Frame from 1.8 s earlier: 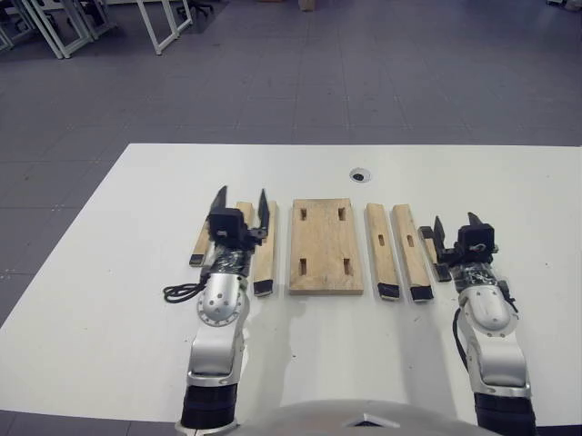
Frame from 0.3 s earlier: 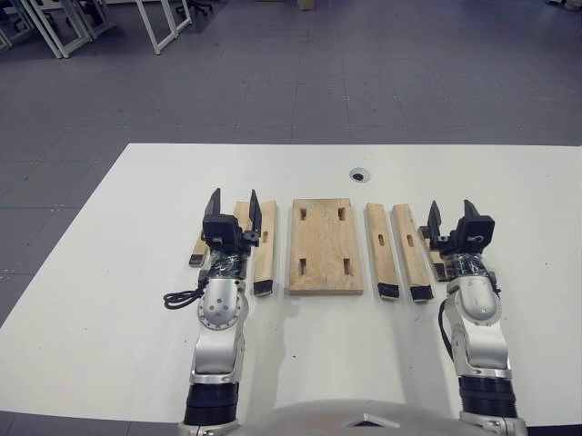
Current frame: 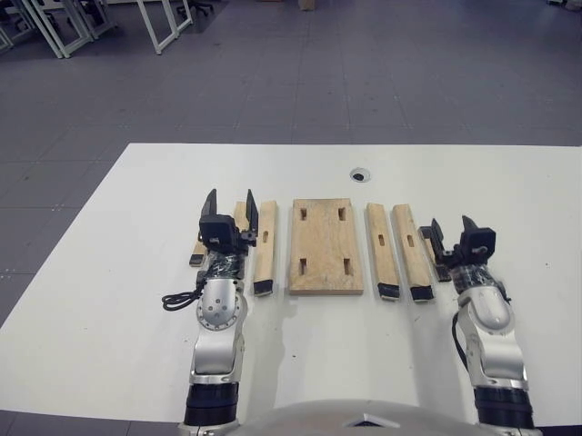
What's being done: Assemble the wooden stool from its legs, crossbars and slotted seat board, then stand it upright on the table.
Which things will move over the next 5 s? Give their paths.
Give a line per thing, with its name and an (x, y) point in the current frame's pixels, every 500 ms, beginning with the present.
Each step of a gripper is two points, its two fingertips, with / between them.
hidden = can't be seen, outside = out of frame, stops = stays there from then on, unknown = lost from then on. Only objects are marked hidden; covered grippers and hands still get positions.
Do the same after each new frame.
short wooden crossbar with black ends: (435, 253) (435, 253) (433, 252) (394, 204) (362, 168) (355, 181) (347, 195) (294, 205) (211, 213) (220, 222) (216, 230)
slotted wooden leg: (236, 248) (236, 248) (236, 248) (236, 248) (236, 248) (236, 248) (236, 248) (236, 248) (236, 248) (236, 252) (229, 259)
left gripper: (215, 189)/(249, 189) (210, 189)/(245, 189) (207, 176)/(241, 174) (280, 168)/(300, 165) (338, 162)/(347, 158) (337, 170)/(347, 165) (335, 177)/(347, 171) (280, 183)/(295, 180) (189, 187)/(208, 191) (206, 197)/(222, 202) (204, 205)/(218, 211)
right gripper: (433, 218)/(463, 215) (429, 268)/(456, 263) (431, 264)/(448, 263) (400, 223)/(415, 215) (373, 193)/(388, 179) (367, 206)/(380, 191) (360, 219)/(372, 203) (369, 229)/(385, 212) (387, 237)/(411, 220) stops

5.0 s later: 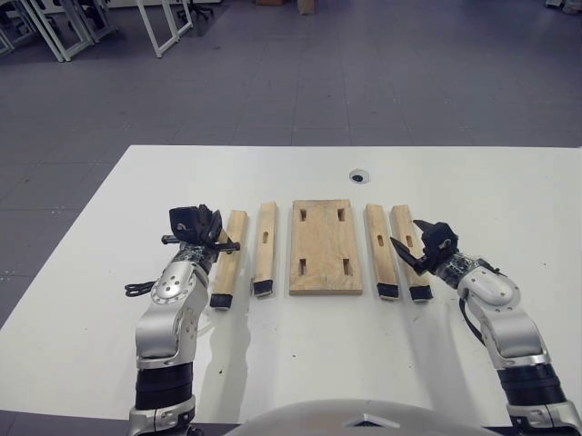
short wooden crossbar with black ends: (216, 230) (227, 223) (228, 221) (229, 219) (229, 219) (229, 219) (229, 219) (207, 174) (286, 98) (317, 95) (328, 112)
slotted wooden leg: (229, 259) (238, 253) (238, 253) (238, 253) (238, 253) (238, 253) (238, 253) (233, 207) (340, 138) (374, 137) (382, 154)
left gripper: (204, 205)/(218, 211) (217, 193)/(230, 201) (213, 174)/(230, 178) (209, 168)/(230, 168) (211, 210)/(235, 212) (212, 252)/(241, 256) (217, 270)/(244, 272) (216, 231)/(242, 229) (298, 195)/(314, 191) (324, 199)/(337, 195) (332, 213)/(344, 210)
right gripper: (390, 237)/(413, 220) (388, 240)/(410, 222) (387, 241)/(409, 223) (386, 242)/(409, 225) (390, 242)/(413, 226) (394, 243)/(418, 227) (395, 241)/(419, 226) (393, 199)/(421, 187) (358, 192)/(378, 182) (344, 188)/(360, 181) (338, 182)/(350, 177)

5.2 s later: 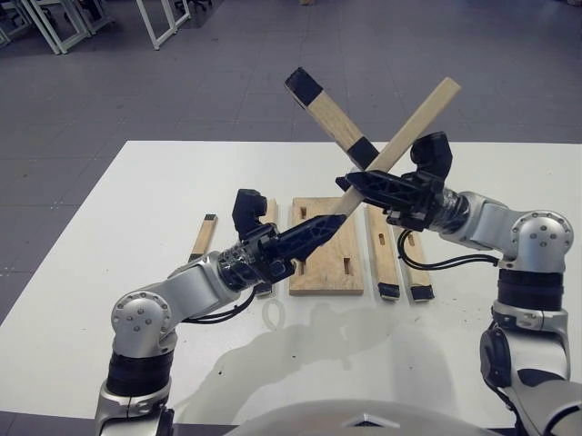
short wooden crossbar with black ends: (333, 119) (349, 129) (365, 141) (364, 139) (362, 146) (343, 163) (315, 176) (332, 177) (340, 178) (343, 178) (345, 179)
slotted wooden leg: (386, 161) (389, 172) (405, 176) (407, 175) (404, 176) (373, 185) (351, 188) (367, 191) (376, 194) stops
slotted wooden leg: (266, 248) (266, 248) (266, 248) (263, 248) (248, 245) stops
slotted wooden seat board: (325, 246) (325, 246) (324, 246) (319, 249) (299, 262) (296, 262) (299, 259) (308, 261) (312, 262) stops
left gripper: (335, 219)/(346, 215) (302, 204)/(315, 207) (292, 233)/(309, 255) (283, 247)/(295, 270) (263, 243)/(268, 265) (261, 242)/(266, 264) (264, 240)/(268, 263) (274, 241)/(277, 262) (278, 241)/(281, 262) stops
right gripper: (336, 180)/(346, 175) (351, 185)/(356, 179) (371, 195)/(367, 189) (370, 193)/(366, 189) (367, 190)/(363, 195) (353, 194)/(345, 201) (338, 198)/(327, 212) (353, 201)/(342, 213) (376, 210)/(364, 225) (395, 174)/(379, 189) (380, 85)/(361, 91)

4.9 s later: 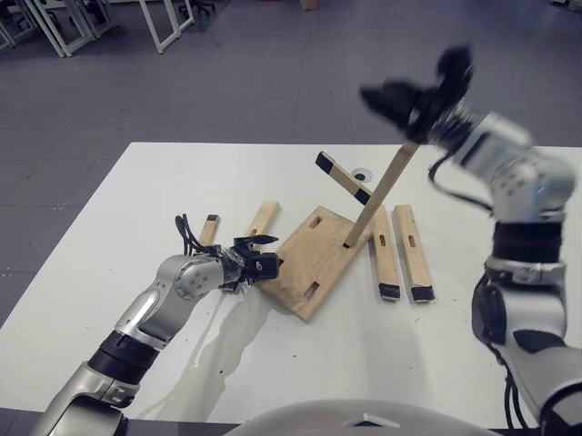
short wooden crossbar with black ends: (345, 179) (345, 182) (341, 164) (349, 163) (353, 163) (353, 163) (353, 163) (353, 163) (353, 163) (353, 163) (351, 179)
slotted wooden leg: (379, 195) (380, 199) (377, 176) (388, 170) (392, 168) (392, 168) (392, 168) (392, 168) (392, 168) (392, 168) (391, 182)
slotted wooden leg: (412, 253) (412, 253) (412, 253) (423, 250) (467, 171) (422, 64) (318, 143) (311, 154) (283, 147) (257, 150) (262, 171)
slotted wooden seat board: (313, 263) (315, 263) (321, 246) (335, 246) (340, 246) (340, 246) (340, 246) (340, 246) (340, 246) (339, 246) (346, 266)
left gripper: (279, 238)/(283, 261) (276, 237)/(283, 260) (285, 235)/(294, 249) (292, 241)/(305, 251) (273, 188)/(294, 191) (318, 153)/(332, 149) (350, 158)/(365, 154) (345, 168)/(356, 164) (301, 148)/(312, 144) (278, 154)/(290, 152) (279, 175)/(293, 179)
right gripper: (380, 85)/(361, 91) outside (417, 242)/(408, 238) (436, 261)/(419, 261) (479, 209)/(451, 205) (444, 120)/(418, 124) (380, 193)/(371, 215) (374, 200)/(366, 224) (366, 215)/(374, 245) (352, 235)/(361, 262) (346, 268)/(368, 287)

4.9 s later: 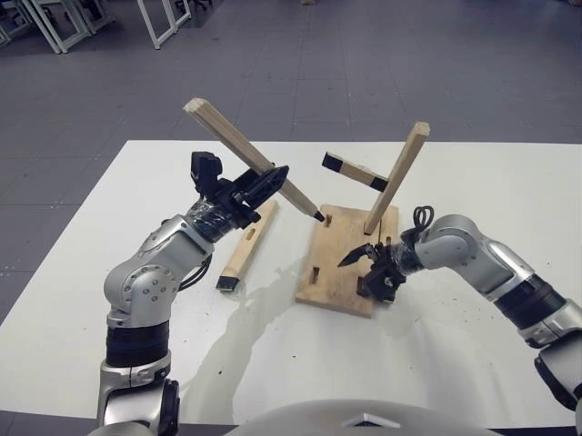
short wooden crossbar with black ends: (356, 173) (335, 205) (334, 205) (330, 204) (326, 203) (326, 203) (324, 206) (328, 201) (333, 200) (337, 198) (342, 197)
slotted wooden leg: (396, 180) (372, 191) (370, 191) (366, 190) (360, 188) (360, 188) (358, 186) (360, 179) (363, 177) (367, 175) (370, 173)
slotted wooden leg: (387, 254) (406, 249) (404, 249) (404, 251) (405, 252) (405, 252) (406, 250) (410, 245) (411, 244) stops
slotted wooden leg: (256, 161) (286, 212) (280, 220) (278, 225) (284, 222) (291, 219) (290, 222) (298, 216) (302, 213) (305, 210) (308, 207)
slotted wooden seat board: (341, 260) (367, 289) (366, 288) (364, 286) (361, 284) (362, 283) (365, 282) (369, 273) (371, 271) (373, 269) (376, 267)
left gripper: (274, 165)/(288, 166) (301, 213)/(312, 228) (296, 220)/(307, 233) (294, 224)/(305, 236) (296, 223)/(310, 237) (299, 221)/(315, 233) (300, 223)/(316, 234) (306, 216)/(323, 227) (308, 216)/(326, 227) (311, 215)/(328, 226) (314, 214)/(331, 226)
right gripper: (337, 265)/(358, 285) (380, 277)/(405, 294) (377, 275)/(402, 293) (370, 260)/(392, 282) (348, 194)/(355, 222) (299, 148)/(296, 163) (314, 191)/(314, 196) (303, 180)/(304, 183) (329, 169)/(329, 173) (356, 158)/(354, 162) (382, 147)/(379, 152)

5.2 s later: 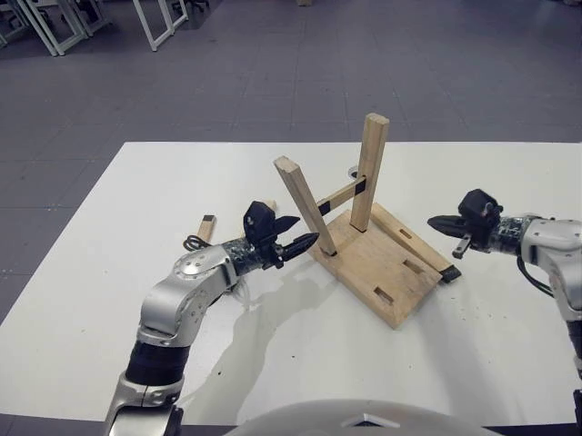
short wooden crossbar with black ends: (204, 240) (204, 240) (204, 240) hidden (204, 240) (204, 240) (202, 233) (279, 25) (346, 65) (368, 58) (411, 39)
slotted wooden leg: (368, 173) (375, 179) (378, 190) stops
slotted wooden leg: (306, 207) (304, 204) (295, 199) stops
slotted wooden seat board: (375, 267) (367, 273) (351, 283) stops
left gripper: (300, 218)/(319, 234) (225, 62)/(251, 62) (302, 4)/(318, 2) (282, 92)/(310, 93) (178, 113)/(208, 112) (188, 253)/(214, 253) (190, 248)/(206, 247) (248, 52)/(275, 73) (304, 102)/(326, 122) (285, 93)/(312, 122) (266, 78)/(297, 119)
right gripper: (429, 219)/(427, 223) (405, 258)/(404, 262) (384, 270)/(384, 273) (384, 271)/(384, 275) (382, 262)/(381, 265) (380, 244)/(379, 248) (377, 240)/(376, 243) (366, 106)/(361, 107) (376, 11)/(365, 15) (398, 17)/(385, 20) (449, 0)/(436, 3)

